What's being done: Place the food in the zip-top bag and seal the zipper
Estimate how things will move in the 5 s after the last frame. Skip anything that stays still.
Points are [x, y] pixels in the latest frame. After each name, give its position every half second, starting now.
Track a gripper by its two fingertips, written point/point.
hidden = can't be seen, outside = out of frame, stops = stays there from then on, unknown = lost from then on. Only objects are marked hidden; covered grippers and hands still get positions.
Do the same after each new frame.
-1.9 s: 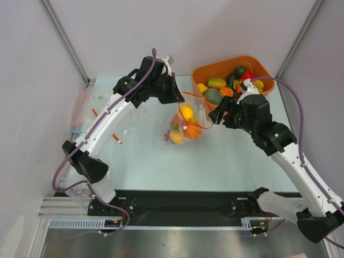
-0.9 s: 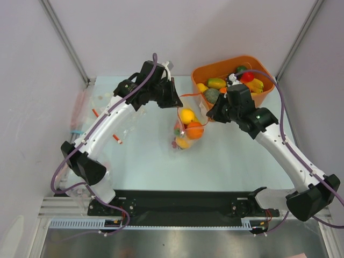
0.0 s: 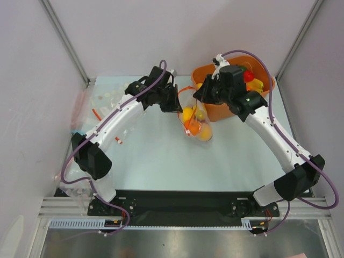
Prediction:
clear zip-top bag with orange zipper: [195, 116] [188, 120] [186, 124] [187, 122] [185, 122] [184, 124] [181, 127] [182, 127] [186, 125] [189, 117] [191, 116]
red toy fruit: [247, 76] [247, 76] hidden hidden [247, 76] [246, 77] [246, 77] [240, 74] [217, 82] [201, 96] [184, 116]
yellow toy lemon: [187, 114] [183, 116] [183, 117] [183, 116] [183, 116] [181, 118] [179, 121] [179, 121] [183, 120] [186, 112] [188, 110]
toy orange: [192, 127] [188, 131] [187, 134] [189, 132] [187, 132] [185, 134] [182, 138] [182, 139] [189, 136] [193, 129] [195, 128]
yellow-orange toy peach: [204, 132] [183, 142] [172, 141] [175, 141] [173, 140] [170, 142] [167, 145] [168, 146] [174, 144] [178, 138] [179, 137]
robot's left gripper: [182, 111]/[182, 111] [181, 108]/[181, 108] [181, 106]/[181, 106] [179, 106]/[179, 106] [178, 105]/[178, 105] [176, 107]/[176, 107] [173, 111]/[173, 111] [173, 111]/[173, 111] [178, 109]/[178, 109] [183, 99]/[183, 99] [185, 97]/[185, 97]
robot's right gripper: [195, 95]/[195, 95] [201, 102]/[204, 103] [210, 92]/[221, 96] [229, 75]/[240, 82] [242, 66]/[255, 77] [243, 73]/[254, 85] [246, 72]/[252, 79] [239, 67]/[248, 73] [217, 77]/[227, 80] [196, 95]/[205, 94] [195, 104]/[209, 103]

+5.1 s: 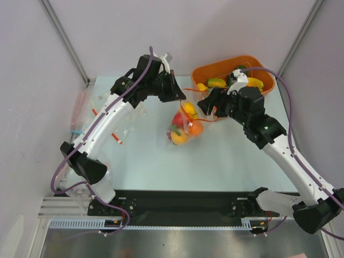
clear zip-top bag with orange zipper: [191, 116] [192, 116] [193, 118] [196, 125] [196, 125] [197, 125] [198, 125] [198, 125] [199, 125] [198, 127] [196, 129]
red toy fruit: [180, 120] [180, 120] [182, 122] [186, 131] [187, 132] [188, 132] [188, 132] [189, 132] hidden hidden hidden
yellow toy lemon: [188, 110] [188, 111] [190, 112] [194, 120] [196, 120] [196, 120] [196, 120] [196, 120] [196, 120] [196, 122] [196, 125]
toy orange: [195, 128] [195, 129] [196, 130] [200, 135] [201, 135] [201, 135] [201, 135] [201, 135] [201, 135] [200, 137] [197, 140]
yellow-orange toy peach: [179, 137] [179, 138] [181, 140] [188, 146] [188, 146] [190, 146] [190, 146] [190, 145] [191, 146] [190, 147] [186, 150]
robot's left gripper: [185, 98]/[185, 98] [185, 99]/[185, 99] [186, 99]/[186, 99] [188, 108]/[195, 107] [177, 120]/[193, 126] [182, 130]/[194, 146] [186, 127]/[195, 142] [188, 132]/[197, 147] [193, 141]/[194, 142] [193, 142]/[193, 142] [186, 143]/[186, 143]
robot's right gripper: [199, 102]/[214, 102] [214, 110]/[225, 111] [214, 115]/[215, 116] [210, 118]/[210, 118] [209, 118]/[209, 118] [209, 118]/[209, 118] [209, 118]/[209, 118] [209, 117]/[209, 117] [210, 117]/[210, 117] [205, 111]/[215, 114] [205, 117]/[211, 111]

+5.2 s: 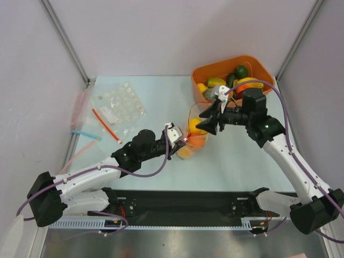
clear zip-top bag with orange zipper: [195, 131] [194, 132] [193, 133] [193, 135] [193, 137] [192, 137] [190, 139] [183, 142] [180, 138] [183, 132] [190, 122]
red toy fruit: hidden hidden hidden hidden [182, 136] [182, 136] [180, 136] [176, 134] [173, 132] [176, 125] [182, 114]
yellow toy lemon: [196, 126] [195, 130] hidden hidden hidden hidden hidden [194, 148] [191, 148] [192, 144] [196, 134]
toy orange: [196, 141] [194, 143] [195, 144] [195, 145] [193, 146] [193, 146] [189, 146] [180, 144] [175, 141] [177, 134] [181, 123]
yellow-orange toy peach: [185, 152] [184, 153] [183, 153] [182, 153] [181, 152] [180, 152] [176, 151] [169, 148] [166, 145] [168, 139] [174, 126]
robot's left gripper: [185, 143]/[185, 143] [183, 144]/[183, 144] [183, 145]/[183, 145] [181, 145]/[181, 145] [179, 142]/[181, 146] [182, 145]/[182, 145] [176, 142]/[176, 142] [161, 132]/[161, 132] [150, 127]/[150, 127] [155, 118]/[155, 118] [170, 99]/[170, 99]
robot's right gripper: [196, 126]/[199, 116] [186, 143]/[184, 132] [184, 144]/[182, 136] [182, 141]/[182, 140] [181, 141]/[181, 141] [182, 141]/[182, 141] [182, 140]/[182, 140] [196, 128]/[196, 128] [207, 124]/[207, 124] [216, 118]/[216, 118] [226, 108]/[226, 107]

